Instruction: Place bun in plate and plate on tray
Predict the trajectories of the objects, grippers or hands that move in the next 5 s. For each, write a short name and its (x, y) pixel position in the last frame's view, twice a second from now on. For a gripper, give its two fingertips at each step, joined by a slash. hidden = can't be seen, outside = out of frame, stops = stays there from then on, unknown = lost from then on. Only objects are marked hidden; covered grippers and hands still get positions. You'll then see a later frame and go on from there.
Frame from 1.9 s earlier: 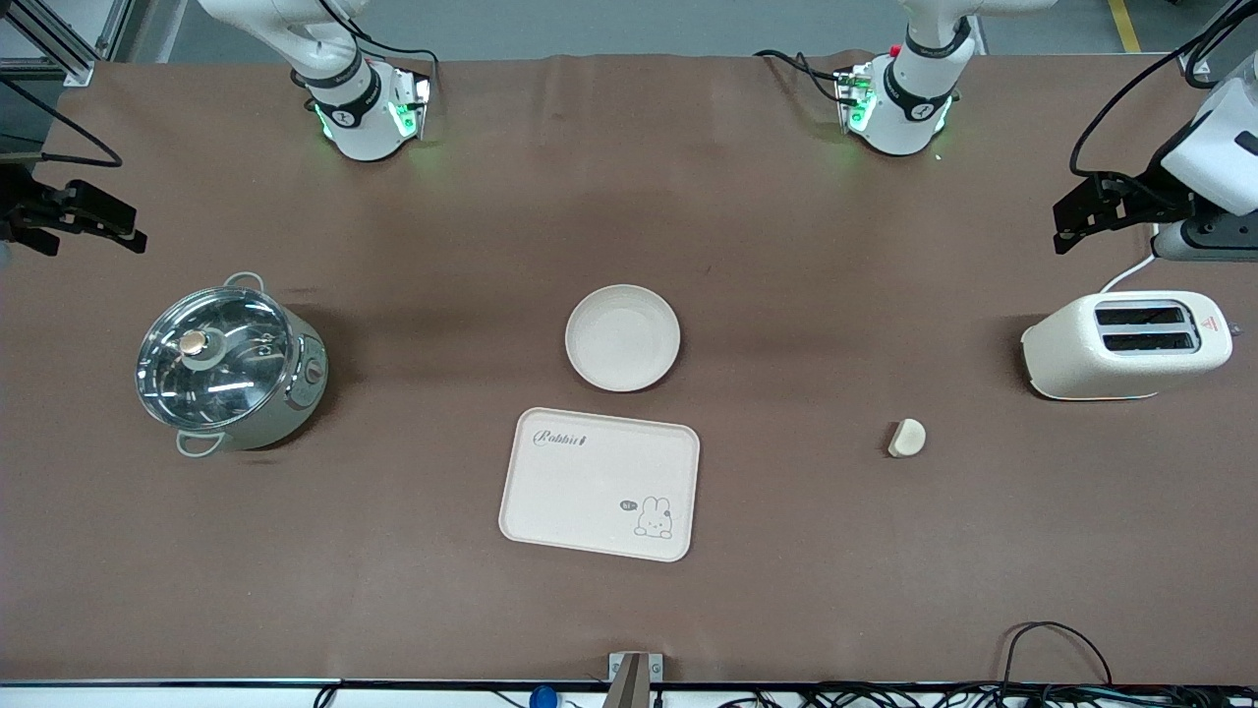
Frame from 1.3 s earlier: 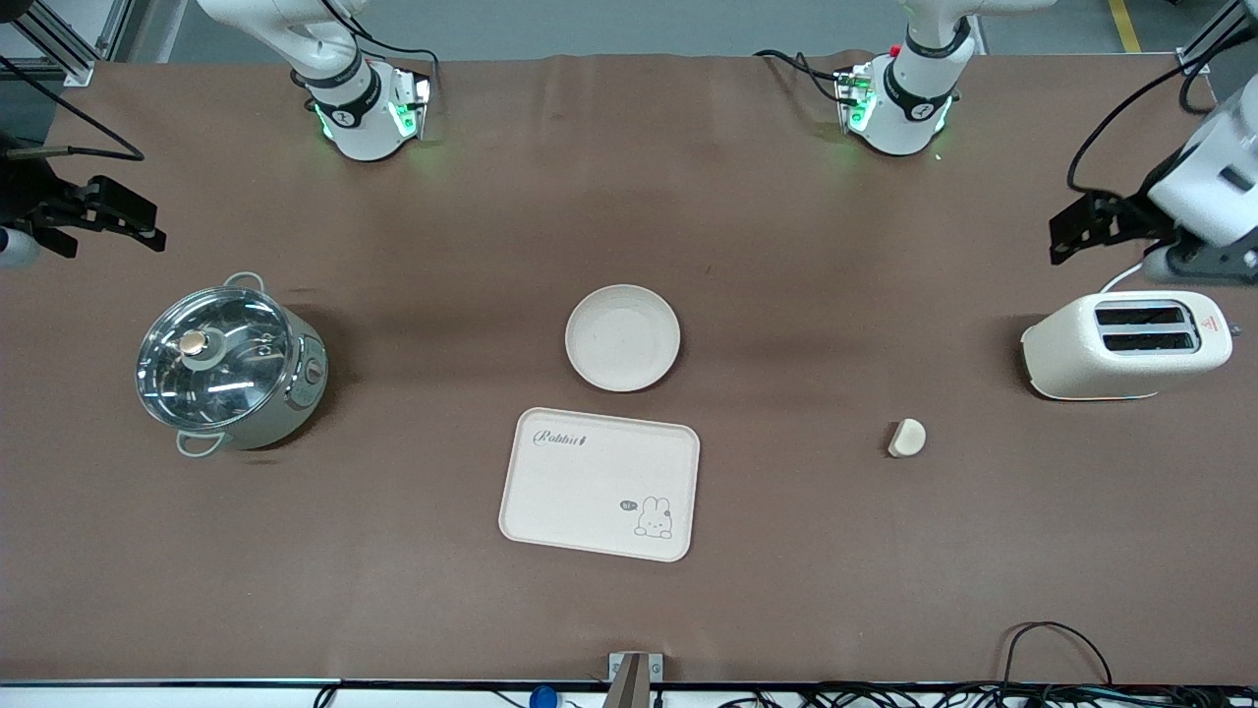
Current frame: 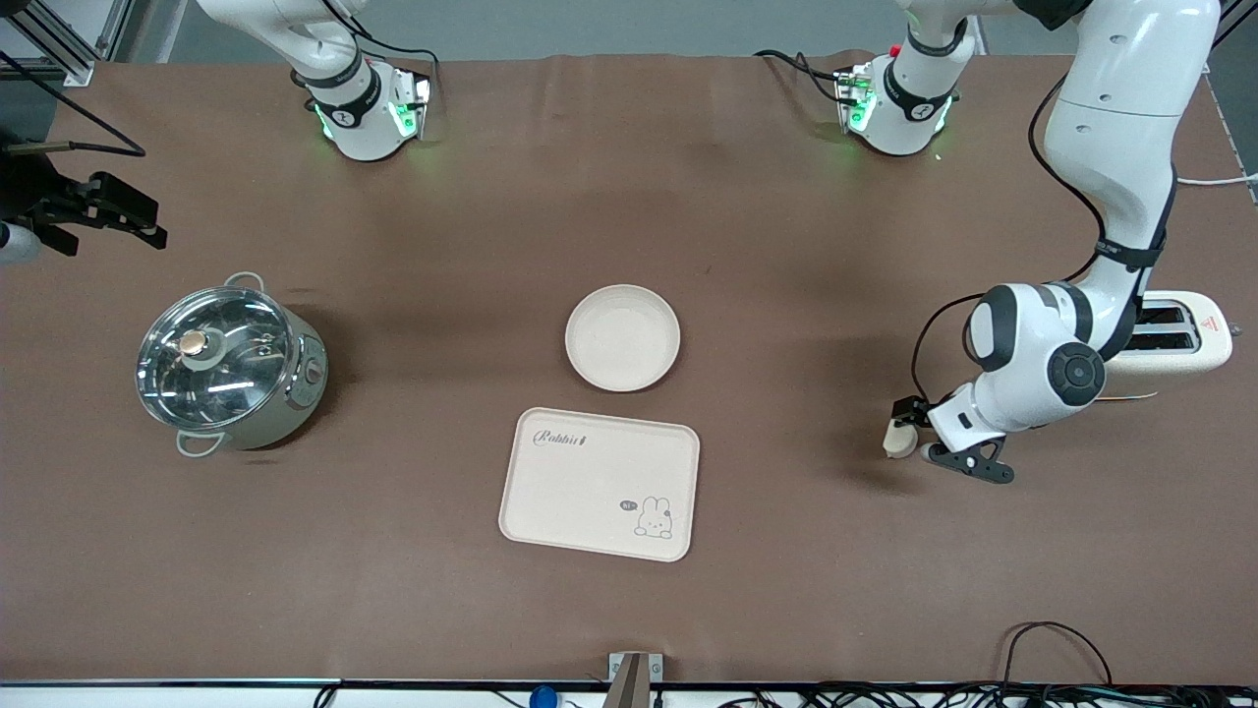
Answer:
small pale bun: (900, 439) (897, 440) (898, 439) hidden hidden hidden hidden hidden hidden (601, 360) (604, 356)
robot's left gripper: (899, 423)/(948, 438) (890, 427)/(938, 442) (886, 431)/(931, 446) (887, 434)/(911, 442) (867, 442)/(873, 444) (711, 387)/(717, 387) (635, 343)/(643, 341) (609, 349)/(651, 337) (616, 356)/(666, 345) (775, 405)/(837, 403) (944, 342)/(1024, 347)
robot's right gripper: (79, 247)/(161, 241) (79, 247)/(161, 241) (79, 247)/(161, 241) (79, 247)/(161, 241) (79, 247)/(161, 241) (88, 259)/(167, 252) (210, 350)/(278, 338) (355, 367)/(415, 358) (456, 337)/(508, 329) (522, 328)/(568, 324) (543, 336)/(566, 335)

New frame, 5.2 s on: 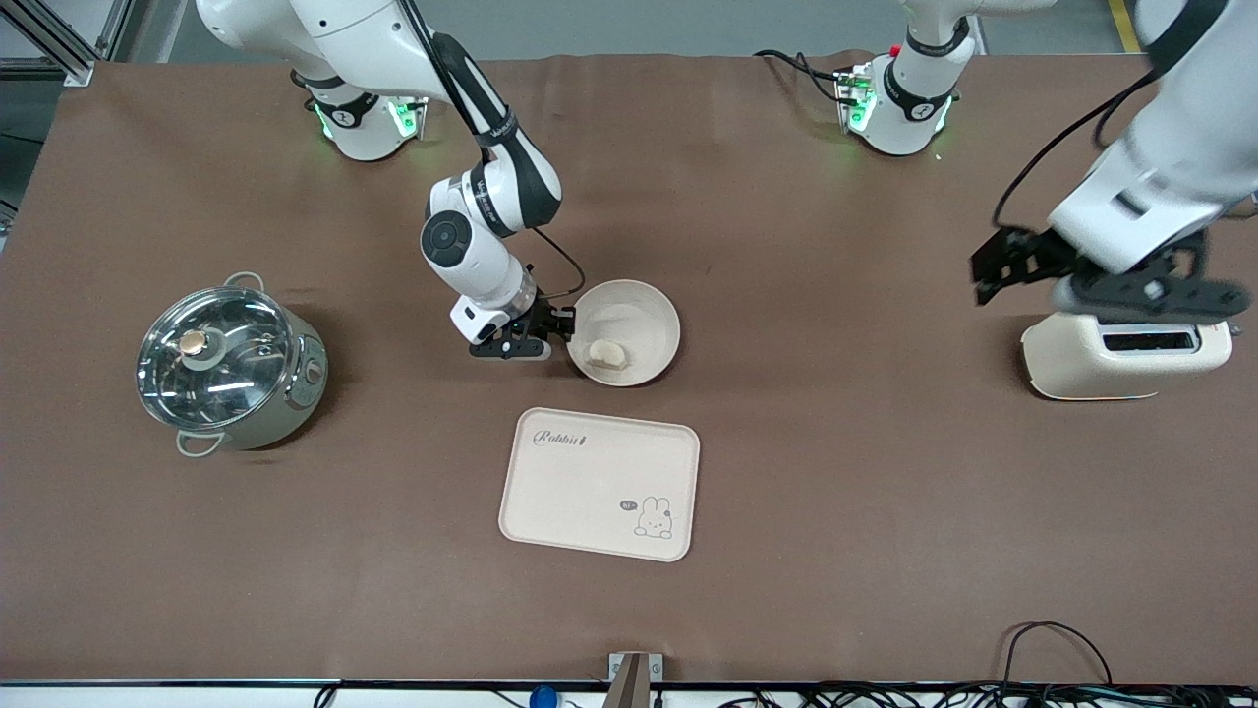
small pale bun: (605, 354) (600, 356) (610, 366) (598, 407) (577, 459) (567, 496) (578, 492) stops
round cream plate: (623, 332) (619, 332) (633, 346) (624, 387) (605, 438) (596, 474) (605, 470) stops
robot's left gripper: (986, 297)/(1073, 305) (1044, 273)/(1134, 282) (1042, 277)/(1132, 286) (1048, 278)/(1138, 287) (1048, 281)/(1138, 289) (1048, 286)/(1138, 294) (1057, 287)/(1146, 294) (1058, 287)/(1147, 294) (1071, 288)/(1161, 293) stops
robot's right gripper: (546, 338)/(568, 337) (558, 339)/(572, 338) (573, 341)/(576, 341) (583, 376)/(585, 376) (538, 455)/(540, 455) (542, 461)/(544, 462) (541, 461)/(553, 463) (497, 449)/(541, 459) (377, 432)/(431, 440) (193, 352)/(264, 348) (41, 292)/(122, 285)

